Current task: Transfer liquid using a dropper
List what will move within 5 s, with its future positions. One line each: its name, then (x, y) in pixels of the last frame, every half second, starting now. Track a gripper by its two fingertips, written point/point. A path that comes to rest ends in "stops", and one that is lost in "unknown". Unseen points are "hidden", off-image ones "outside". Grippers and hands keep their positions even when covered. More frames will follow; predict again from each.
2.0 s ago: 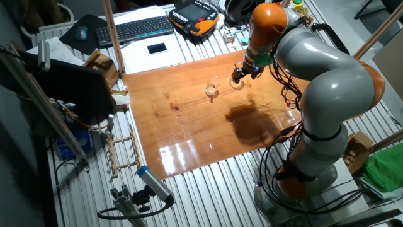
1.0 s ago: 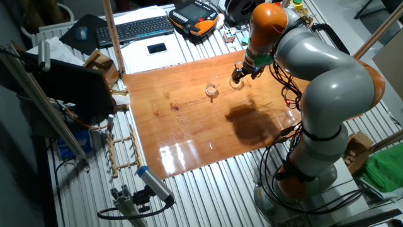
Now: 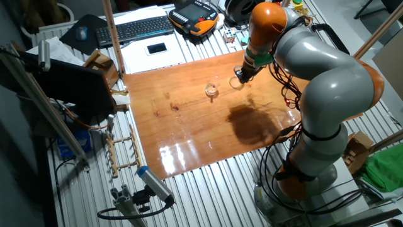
gripper: (241, 82)/(244, 81) (243, 81)/(243, 81) (241, 82)/(241, 82) (235, 84)/(235, 84) (229, 84)/(229, 84) (225, 85)/(225, 85) (221, 87)/(222, 87) (218, 87)/(218, 87) stops

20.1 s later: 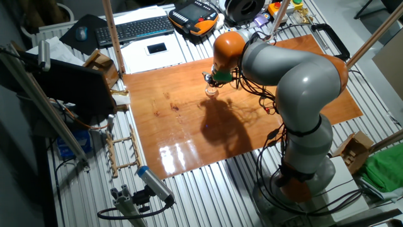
clear dropper with red bulb: (213, 88) (213, 88) (213, 87) (213, 87) (213, 87) (216, 85) (219, 82) (223, 80) (225, 80) (226, 79) (228, 77)
gripper: (213, 85)/(215, 85) (214, 85)/(215, 85) (214, 84)/(215, 84) (214, 84)/(215, 84) (214, 84)/(215, 84) (215, 81)/(216, 81) (218, 78)/(219, 78) (223, 77)/(224, 77) (226, 77)/(228, 77) stops

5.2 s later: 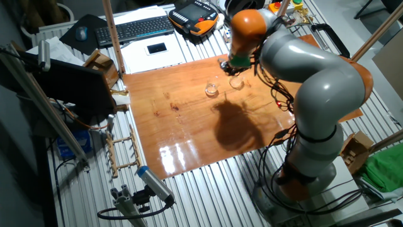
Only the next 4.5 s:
clear dropper with red bulb: (229, 76) (239, 72) (242, 72) (241, 74) (240, 75) stops
gripper: (228, 75)/(230, 75) (238, 69)/(239, 70) (242, 69)/(243, 69) (241, 70)/(242, 71) (239, 73)/(240, 73) stops

